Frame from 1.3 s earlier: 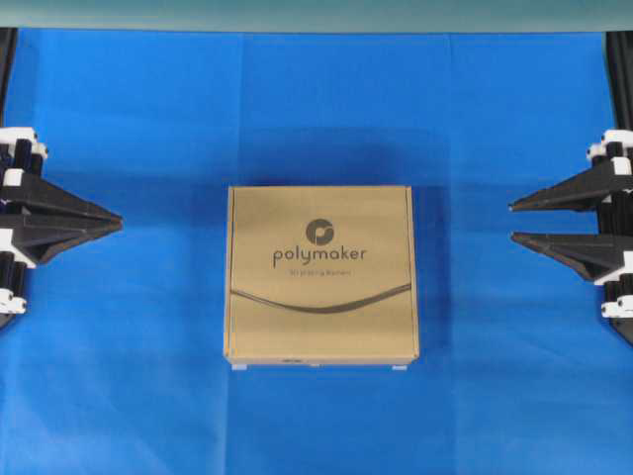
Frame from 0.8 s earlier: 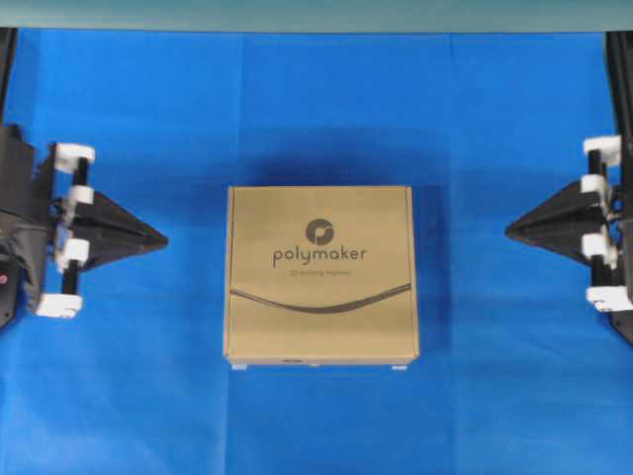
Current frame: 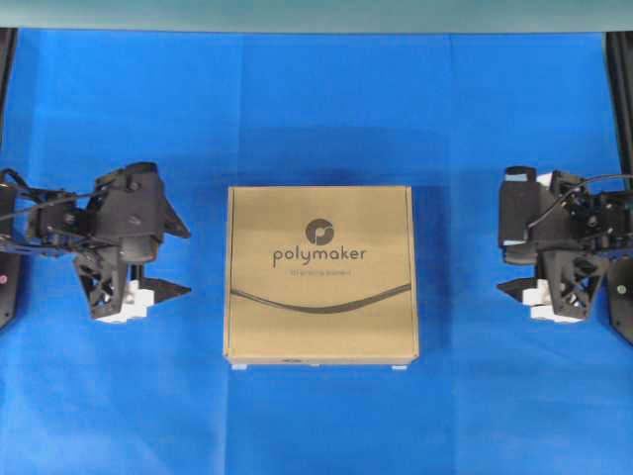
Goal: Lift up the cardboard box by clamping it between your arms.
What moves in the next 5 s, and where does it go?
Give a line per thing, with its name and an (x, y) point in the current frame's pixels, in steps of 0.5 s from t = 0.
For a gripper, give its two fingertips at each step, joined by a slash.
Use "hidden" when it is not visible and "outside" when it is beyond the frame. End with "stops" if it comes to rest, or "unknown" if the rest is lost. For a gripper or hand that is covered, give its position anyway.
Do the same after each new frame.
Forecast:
brown Polymaker cardboard box: (320, 275) (320, 275) (320, 275) (320, 275) (320, 274) (320, 261) (327, 241) (336, 219) (336, 215) (336, 228) (334, 242)
left gripper: (190, 236)/(191, 290) (200, 240)/(200, 292) (218, 243)/(217, 294) (229, 244)/(228, 295) (228, 239)/(225, 291) (219, 221)/(216, 277) (213, 192)/(210, 254) (209, 162)/(204, 230) (208, 159)/(204, 228) (218, 179)/(215, 241) (226, 199)/(223, 256)
right gripper: (500, 232)/(497, 286) (466, 238)/(465, 291) (432, 242)/(433, 293) (411, 245)/(413, 296) (412, 244)/(414, 296) (422, 224)/(424, 280) (444, 196)/(447, 258) (468, 171)/(469, 241) (468, 164)/(471, 234) (458, 182)/(461, 245) (446, 200)/(449, 258)

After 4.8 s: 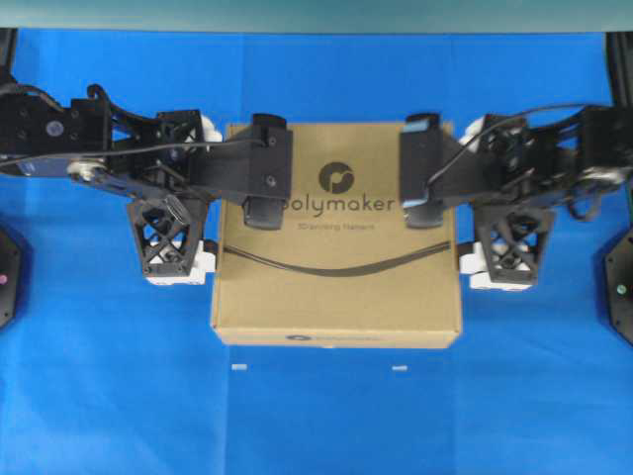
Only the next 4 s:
brown Polymaker cardboard box: (336, 237) (331, 251) (325, 265) (321, 273) stops
left gripper: (225, 191)/(222, 249) (228, 210)/(225, 265) (231, 229)/(228, 281) (232, 240)/(229, 290) (217, 234)/(214, 285) (192, 223)/(191, 277) (181, 218)/(181, 273) (179, 218)/(178, 274) (176, 217)/(176, 274)
right gripper: (452, 192)/(455, 252) (437, 211)/(439, 268) (421, 231)/(424, 283) (412, 243)/(414, 293) (432, 241)/(432, 292) (468, 236)/(466, 285) (487, 232)/(485, 281) (495, 229)/(493, 279) (503, 225)/(501, 276)

